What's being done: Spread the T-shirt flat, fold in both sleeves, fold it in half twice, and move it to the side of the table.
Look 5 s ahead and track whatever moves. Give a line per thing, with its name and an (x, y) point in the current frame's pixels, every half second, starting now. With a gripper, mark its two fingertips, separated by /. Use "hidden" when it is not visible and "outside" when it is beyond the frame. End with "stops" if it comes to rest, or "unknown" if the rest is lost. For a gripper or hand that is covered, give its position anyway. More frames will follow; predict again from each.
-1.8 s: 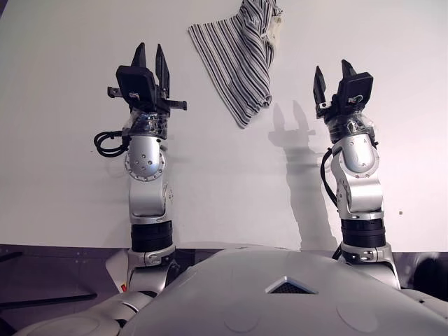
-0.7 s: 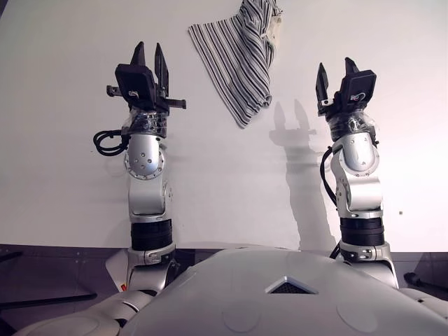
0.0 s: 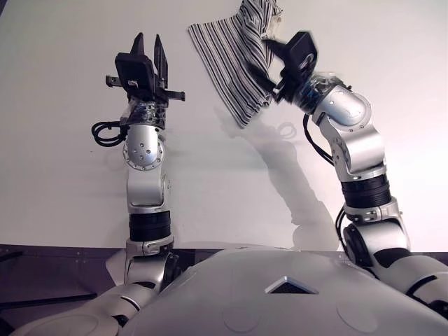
striped T-shirt: (242, 50) (241, 49) (239, 52) (242, 61) (265, 89) (276, 107) (287, 125) (283, 141) (257, 154) (231, 167) (250, 144)
left gripper: (141, 32)/(158, 34) (147, 33)/(163, 36) (139, 19)/(156, 22) (134, 10)/(152, 13) (146, 24)/(162, 27) (182, 65)/(193, 70) (218, 106)/(223, 113) (225, 142)/(227, 151) (190, 173)/(190, 183) (154, 203)/(153, 214) (168, 205)/(168, 215)
right gripper: (247, 64)/(262, 40) (254, 109)/(264, 92) (242, 92)/(251, 66) (242, 92)/(250, 61) (284, 145)/(282, 120) (285, 147)/(284, 118) (286, 149)/(286, 115) (291, 151)/(293, 117) (300, 154)/(307, 125) (309, 157)/(321, 132) (330, 98)/(348, 67)

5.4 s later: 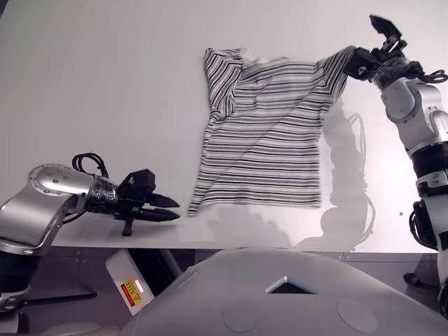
striped T-shirt: (265, 126) (268, 127) (268, 159) (268, 171) (263, 171) (254, 171) (258, 171) (256, 171) (234, 178) (224, 184) (223, 186)
left gripper: (180, 206)/(181, 216) (206, 143)/(211, 154) (201, 181)/(204, 193) (217, 161)/(218, 172) (220, 127)/(220, 136) (181, 124)/(183, 134) (165, 120)/(170, 132) (224, 139)/(226, 150) (220, 135)/(222, 145) (234, 143)/(235, 154) (221, 163)/(221, 174)
right gripper: (346, 50)/(370, 15) (309, 126)/(318, 94) (311, 200)/(310, 172) (301, 192)/(301, 164) (288, 163)/(293, 134) (287, 175)/(291, 148) (293, 152)/(301, 126) (289, 84)/(303, 56) (283, 147)/(283, 122) (266, 161)/(267, 136) (238, 135)/(243, 112)

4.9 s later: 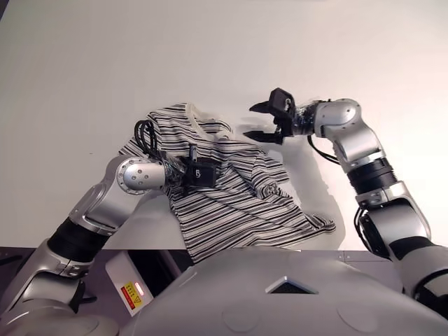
striped T-shirt: (223, 186) (223, 185) (225, 176) (228, 165) (232, 155) (237, 145) (230, 166) (224, 162) (223, 163) (216, 167) (215, 169)
left gripper: (221, 163)/(221, 174) (221, 164)/(222, 175) (230, 134)/(232, 146) (237, 121)/(240, 134) (239, 133)/(241, 146) (241, 145)/(242, 158) (213, 189)/(211, 200) (204, 162)/(204, 174) (244, 128)/(244, 141) (240, 153)/(237, 165) (236, 154)/(234, 166)
right gripper: (243, 133)/(249, 109) (231, 123)/(232, 97) (255, 103)/(260, 72) (279, 92)/(289, 59) (291, 87)/(301, 50) (302, 82)/(314, 41) (280, 170)/(285, 141) (295, 144)/(305, 110) (298, 127)/(306, 83) (272, 111)/(279, 62) (267, 120)/(280, 77)

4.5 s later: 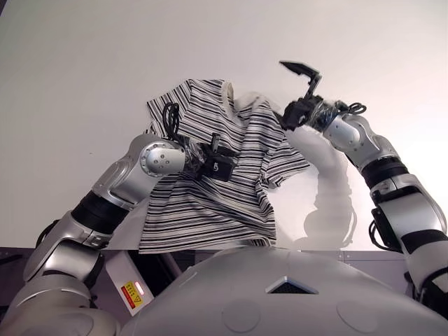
striped T-shirt: (216, 167) (215, 169) (214, 171) (232, 160) (250, 150) (256, 150) (257, 150) (258, 150) (269, 149) stops
left gripper: (240, 153)/(237, 165) (236, 154)/(234, 166) (232, 155)/(230, 167) (221, 154)/(221, 166) (210, 154)/(211, 165) (208, 169)/(210, 181) (214, 129)/(218, 141) (211, 117)/(217, 128) (183, 50)/(197, 63) (171, 112)/(175, 113) (175, 99)/(180, 99)
right gripper: (272, 111)/(279, 62) (267, 120)/(280, 77) (262, 129)/(280, 92) (292, 119)/(314, 79) (322, 108)/(348, 66) (332, 95)/(355, 50) (292, 96)/(312, 43) (304, 180)/(307, 137) (319, 137)/(332, 82) (371, 45)/(419, 28) (354, 52)/(400, 32)

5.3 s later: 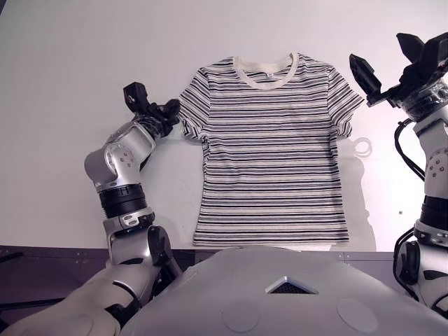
left gripper: (174, 100)/(178, 101) (173, 104)/(176, 104) (183, 82)/(186, 83) (196, 78)/(202, 81) (209, 74)/(217, 78) (219, 74)/(227, 80) (221, 76)/(229, 81) (225, 77)/(232, 82) (225, 78)/(233, 84) (225, 80)/(233, 86) (224, 91)/(232, 97)
right gripper: (351, 55)/(398, 34) (345, 57)/(391, 36) (346, 58)/(393, 40) (352, 81)/(391, 75) (358, 104)/(389, 110) (349, 97)/(358, 97) (356, 100)/(361, 99) (325, 85)/(330, 84) (318, 80)/(329, 74) (341, 111)/(356, 102) (324, 128)/(337, 118)

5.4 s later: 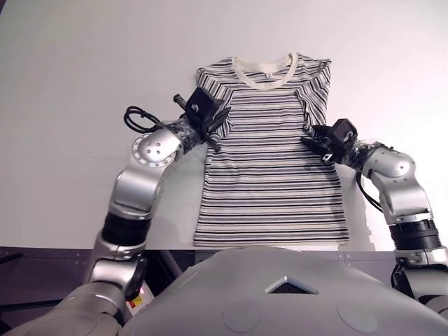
striped T-shirt: (270, 153) (270, 153) (270, 153) (270, 153) (270, 153) (270, 153) (270, 153) (270, 153) (270, 152) (270, 120) (270, 97)
left gripper: (224, 101)/(230, 107) (185, 195)/(186, 208) (201, 224)/(195, 239) (208, 232)/(202, 244) (211, 232)/(206, 240) (210, 226)/(204, 235) (208, 225)/(203, 234) (208, 224)/(203, 233) (207, 226)/(202, 235) (198, 124)/(198, 130) (193, 47)/(195, 51)
right gripper: (301, 138)/(311, 126) (341, 190)/(346, 175) (351, 186)/(356, 170) (353, 193)/(354, 178) (354, 234)/(350, 224) (347, 232)/(340, 221) (331, 242)/(327, 231) (333, 235)/(328, 227) (336, 231)/(332, 227) (336, 124)/(337, 120) (336, 44)/(340, 39)

